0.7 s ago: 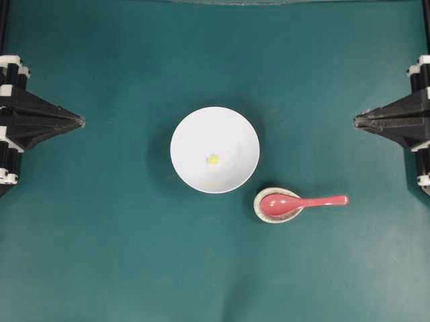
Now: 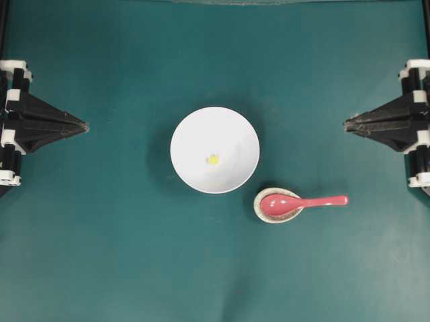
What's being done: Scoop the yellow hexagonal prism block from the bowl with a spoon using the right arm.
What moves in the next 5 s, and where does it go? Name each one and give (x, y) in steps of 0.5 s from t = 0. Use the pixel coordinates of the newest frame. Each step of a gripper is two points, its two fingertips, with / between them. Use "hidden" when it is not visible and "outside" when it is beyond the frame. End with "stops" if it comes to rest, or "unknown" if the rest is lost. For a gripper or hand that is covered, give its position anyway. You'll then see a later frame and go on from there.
red ceramic spoon: (302, 204) (302, 204) (302, 204) (302, 204) (302, 204) (302, 204) (302, 204) (301, 206) (296, 195) (271, 163) (247, 147)
robot's left gripper: (79, 115)/(78, 122) (77, 114)/(77, 121) (76, 114)/(76, 121) (76, 114)/(76, 121) (77, 105)/(77, 112) stops
robot's right gripper: (352, 134)/(351, 117) (333, 156)/(330, 113) (320, 181)/(315, 138) (320, 202)/(314, 162) (315, 217)/(310, 178) (314, 220)/(309, 182) (313, 220)/(308, 185) (311, 214)/(308, 192) (306, 204)/(303, 179) (278, 168)/(279, 144) (250, 156)/(255, 135)

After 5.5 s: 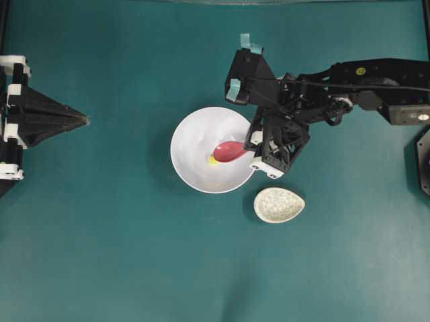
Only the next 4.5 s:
red ceramic spoon: (243, 148) (248, 152) (236, 149) (222, 146) (215, 144) (211, 142) (207, 138) (218, 131) (234, 126) (236, 125)
yellow hexagonal block: (213, 160) (213, 160) (204, 157) (191, 154) (182, 150) (179, 145) (179, 140) (190, 131) (206, 124) (208, 123)
robot's right gripper: (248, 155)/(255, 135) (252, 159)/(259, 140) (238, 158)/(244, 139) (217, 151)/(224, 132) (211, 148)/(218, 129) (205, 144)/(212, 125) (203, 142)/(210, 122) (220, 137)/(225, 115) (243, 131)/(247, 108) unknown

